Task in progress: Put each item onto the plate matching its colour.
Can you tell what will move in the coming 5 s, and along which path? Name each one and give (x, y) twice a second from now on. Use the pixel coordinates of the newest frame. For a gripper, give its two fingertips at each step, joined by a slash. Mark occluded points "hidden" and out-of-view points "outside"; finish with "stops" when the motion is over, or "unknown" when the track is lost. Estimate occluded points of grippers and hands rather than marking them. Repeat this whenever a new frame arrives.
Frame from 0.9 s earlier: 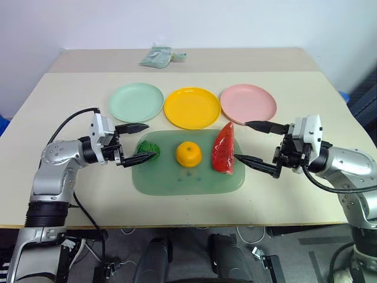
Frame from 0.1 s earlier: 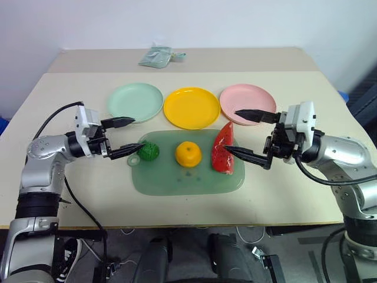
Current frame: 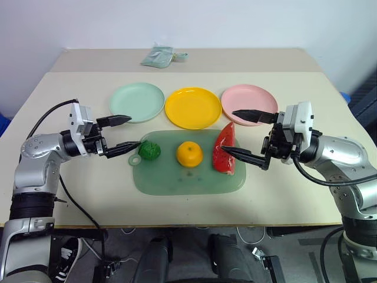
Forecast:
green round vegetable: (148, 151) (149, 154) (151, 152) (127, 93) (138, 108) hidden (138, 108) hidden (138, 108) hidden (138, 108)
orange fruit: (188, 154) (188, 154) (188, 154) (188, 154) (188, 154) (188, 154) (188, 144) (186, 91) (190, 103) (193, 112) (193, 113)
left gripper: (132, 118)/(142, 143) (145, 134)/(153, 155) (156, 142)/(162, 159) (125, 87)/(140, 93) (135, 100)/(149, 101) (175, 106)/(185, 127) (197, 130)/(204, 153) (186, 79)/(204, 92) (187, 86)/(206, 96) (189, 79)/(207, 92) (173, 102)/(182, 123)
right gripper: (232, 113)/(220, 146) (229, 117)/(221, 153) (226, 121)/(221, 159) (229, 94)/(214, 124) (222, 98)/(209, 127) (226, 101)/(215, 132) (222, 119)/(217, 152) (229, 98)/(217, 129) (238, 90)/(222, 117) (240, 92)/(222, 116) (241, 105)/(219, 120)

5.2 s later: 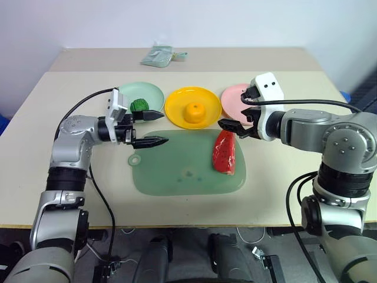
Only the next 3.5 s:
red watermelon slice: (223, 150) (223, 150) (223, 150) (230, 130) (236, 109) (240, 92) (242, 95) (243, 97)
left gripper: (165, 115)/(169, 139) (164, 120)/(166, 149) (167, 122)/(168, 153) (166, 116)/(170, 144) (165, 109)/(173, 136) (162, 104)/(173, 130) (154, 116)/(164, 142) (145, 127)/(155, 155)
right gripper: (241, 111)/(218, 122) (242, 130)/(219, 137) (236, 140)/(215, 147) (239, 119)/(224, 129) (242, 98)/(234, 110) (245, 82)/(238, 96) (240, 104)/(234, 129) (236, 126)/(230, 162)

